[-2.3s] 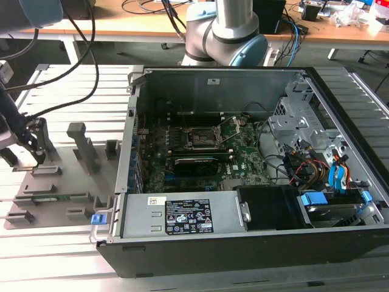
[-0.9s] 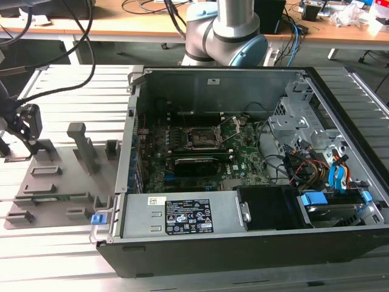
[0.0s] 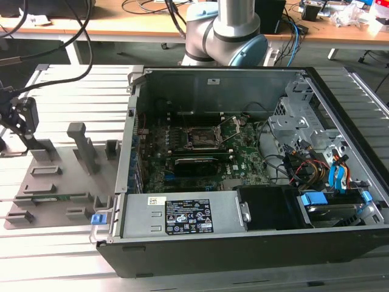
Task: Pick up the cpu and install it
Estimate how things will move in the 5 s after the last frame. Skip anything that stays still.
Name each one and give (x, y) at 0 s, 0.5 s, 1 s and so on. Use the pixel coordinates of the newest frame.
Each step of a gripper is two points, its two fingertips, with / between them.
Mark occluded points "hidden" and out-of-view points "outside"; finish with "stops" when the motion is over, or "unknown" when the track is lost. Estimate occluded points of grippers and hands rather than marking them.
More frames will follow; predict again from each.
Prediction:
silver square CPU: (12, 144) (8, 138) (5, 132) (2, 127) (1, 122) (0, 117) hidden hidden hidden hidden hidden
gripper: (41, 153)/(17, 155) (38, 148)/(13, 151) (35, 144)/(10, 147) (32, 139)/(6, 142) (28, 134)/(2, 137) (24, 129)/outside (21, 123)/outside (18, 119)/outside (15, 115)/outside (12, 109)/outside (12, 105)/outside

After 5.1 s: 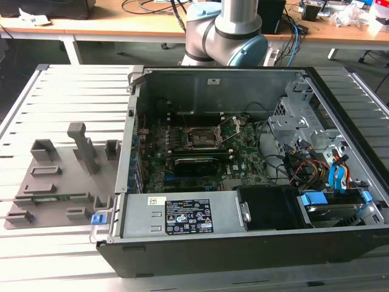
silver square CPU: hidden hidden hidden (33, 82) (46, 82) (62, 82) (79, 81) (101, 81) (118, 80) (135, 80) (159, 78)
gripper: (12, 104)/outside (14, 100)/outside (26, 99)/outside (57, 97)/(29, 100) (72, 97)/(45, 99) (87, 97)/(59, 99) (98, 97)/(71, 99) (117, 96)/(90, 98) (134, 95)/(108, 97) (152, 94)/(126, 96) (172, 93)/(146, 94)

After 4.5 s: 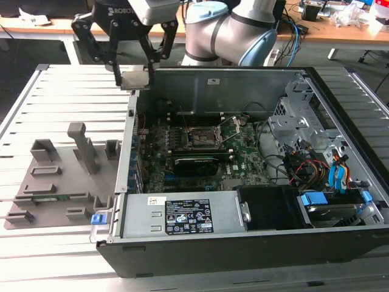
silver square CPU: (135, 80) (159, 78) (177, 77) (195, 76) (211, 75) (228, 75) (236, 74) (238, 74) (236, 74) (235, 77) (234, 82)
gripper: (152, 94)/(126, 96) (172, 93)/(146, 94) (190, 91)/(165, 92) (204, 89)/(179, 91) (217, 88)/(194, 89) (234, 87)/(210, 88) (245, 85)/(222, 86) (244, 85)/(221, 86) (242, 84)/(220, 85) (241, 87)/(219, 88) (239, 92)/(218, 93)

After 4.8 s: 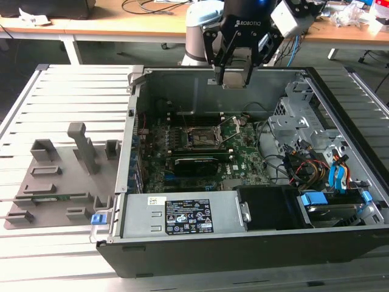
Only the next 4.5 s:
silver square CPU: (234, 80) (233, 84) (232, 88) (232, 91) (231, 93) (230, 95) (227, 97) (224, 98) (221, 100) (218, 103)
gripper: (240, 90)/(218, 91) (239, 94)/(218, 95) (238, 97)/(217, 98) (238, 99)/(217, 100) (237, 101)/(217, 102) (237, 103)/(216, 104) (235, 106)/(215, 107) (231, 106)/(211, 107) (228, 106)/(208, 108) (226, 110)/(206, 111)

